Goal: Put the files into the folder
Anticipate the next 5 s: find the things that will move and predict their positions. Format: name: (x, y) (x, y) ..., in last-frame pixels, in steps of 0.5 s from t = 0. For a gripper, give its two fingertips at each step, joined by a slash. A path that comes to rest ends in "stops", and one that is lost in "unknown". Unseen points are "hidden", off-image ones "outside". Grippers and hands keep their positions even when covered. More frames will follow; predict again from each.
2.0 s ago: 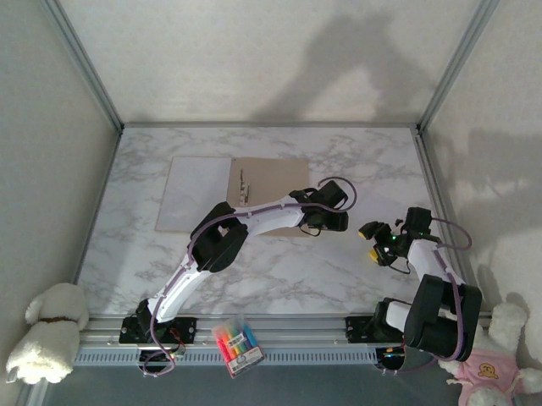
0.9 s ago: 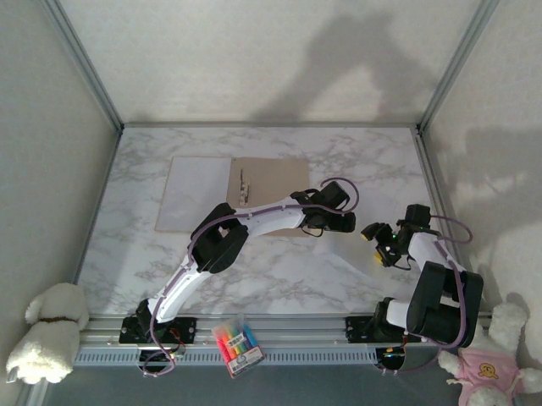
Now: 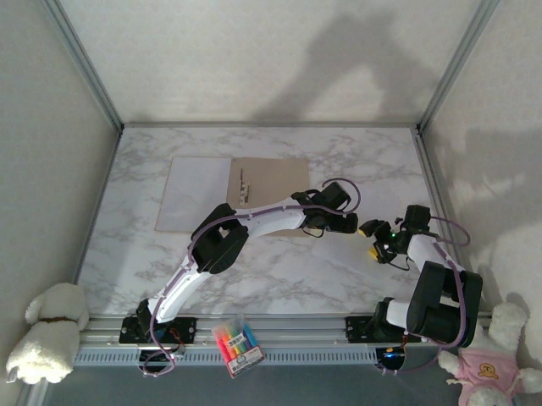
white sheet of paper: (355, 230) (357, 232) (357, 232) (355, 229) (353, 226) (351, 225) (349, 224) (342, 223) (327, 209) (322, 186) (326, 172)
robot's left gripper: (325, 224)/(352, 227) (325, 224)/(352, 227) (325, 225)/(352, 227) (325, 225)/(352, 227) (325, 225)/(352, 227) (325, 225)/(347, 227) (325, 225)/(338, 225) (323, 231)/(332, 230) (312, 217)/(320, 213) (309, 191)/(316, 187) (320, 181)/(327, 176)
robot's right gripper: (361, 232)/(369, 249) (365, 232)/(375, 249) (370, 236)/(382, 253) (365, 231)/(375, 247) (361, 227)/(370, 244) (358, 226)/(367, 243) (357, 226)/(366, 243) (351, 212)/(357, 231) (349, 202)/(349, 223) (350, 190)/(348, 210) (347, 174)/(344, 194)

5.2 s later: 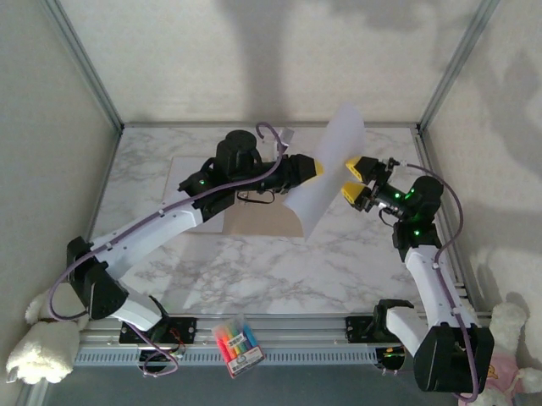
white sheet of paper: (329, 170) (329, 171) (324, 170) (325, 168) (324, 167) (324, 167) (324, 167) (323, 167) (324, 173) (320, 183) (302, 184)
robot's left gripper: (317, 176)/(323, 171) (306, 175)/(311, 170) (296, 173)/(301, 168) (297, 171)/(302, 165) (296, 169)/(300, 163) (296, 170)/(301, 164) (295, 169)/(300, 163) (292, 169)/(298, 162) (271, 175)/(288, 160) (210, 190)/(231, 173) (195, 207)/(217, 190)
robot's right gripper: (347, 163)/(341, 182) (351, 150)/(343, 167) (349, 155)/(343, 169) (341, 161)/(337, 172) (337, 164)/(334, 173) (333, 168)/(331, 174) (332, 169)/(331, 175) (332, 170)/(331, 173) (330, 175)/(330, 175) (327, 185)/(327, 185) (286, 174)/(286, 174)

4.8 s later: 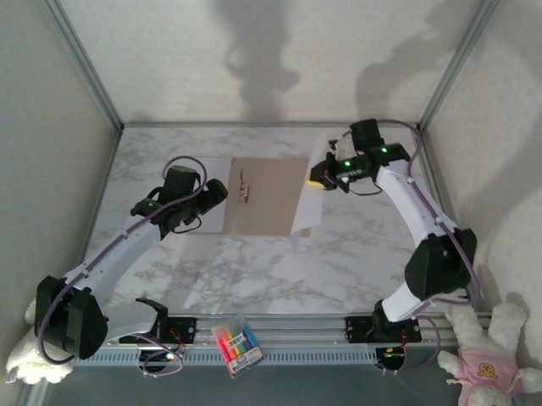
white sheet of paper: (313, 183) (285, 187) (269, 192) (272, 190) (273, 186) (274, 187) (274, 189) (274, 191) (272, 189) stops
robot's right gripper: (308, 182)/(308, 182) (277, 171)/(277, 171) (285, 191)/(285, 191) (288, 187)/(288, 187) (292, 183)/(292, 183) (287, 182)/(287, 182) (287, 186)/(287, 186) (285, 188)/(285, 188) (282, 185)/(282, 185) (281, 184)/(281, 184) (286, 182)/(286, 182)

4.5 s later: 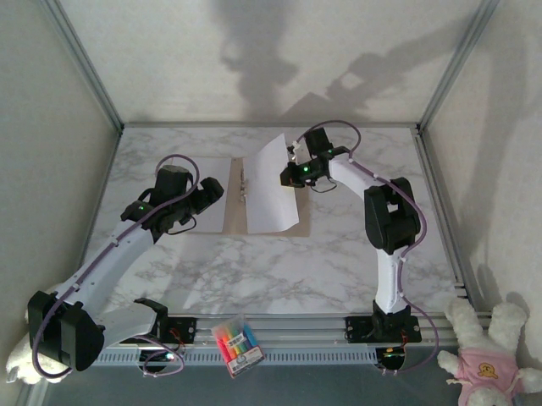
white sheet of paper: (268, 187) (269, 186) (270, 185) (271, 185) (270, 187) (270, 190) (271, 194) stops
robot's right gripper: (281, 184)/(281, 184) (286, 182)/(286, 182) (285, 185)/(285, 185) (284, 176)/(284, 176) (284, 181)/(284, 181) (284, 185)/(284, 185) (283, 187)/(285, 188) (284, 187)/(293, 192) (288, 191)/(299, 196) (292, 196)/(302, 201) (294, 193)/(301, 196)

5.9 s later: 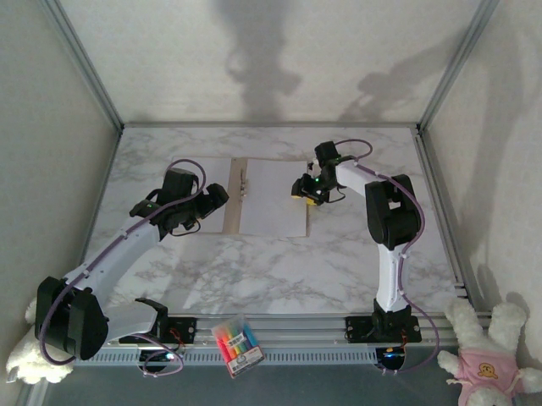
robot's left gripper: (201, 214)/(222, 197) (201, 215)/(223, 198) (207, 204)/(230, 190) (209, 200)/(232, 187) (209, 200)/(232, 186) (209, 200)/(232, 186) (209, 200)/(232, 186) (212, 196)/(235, 183) (227, 159)/(249, 151) (245, 164)/(263, 160) (245, 178)/(264, 175)
robot's right gripper: (294, 196)/(304, 201) (298, 188)/(310, 193) (293, 193)/(303, 198) (291, 197)/(301, 202) (291, 195)/(301, 200) (291, 194)/(301, 199) (290, 194)/(300, 199) (288, 182)/(298, 187) (291, 170)/(300, 176) (290, 166)/(299, 173) (291, 172)/(300, 178)

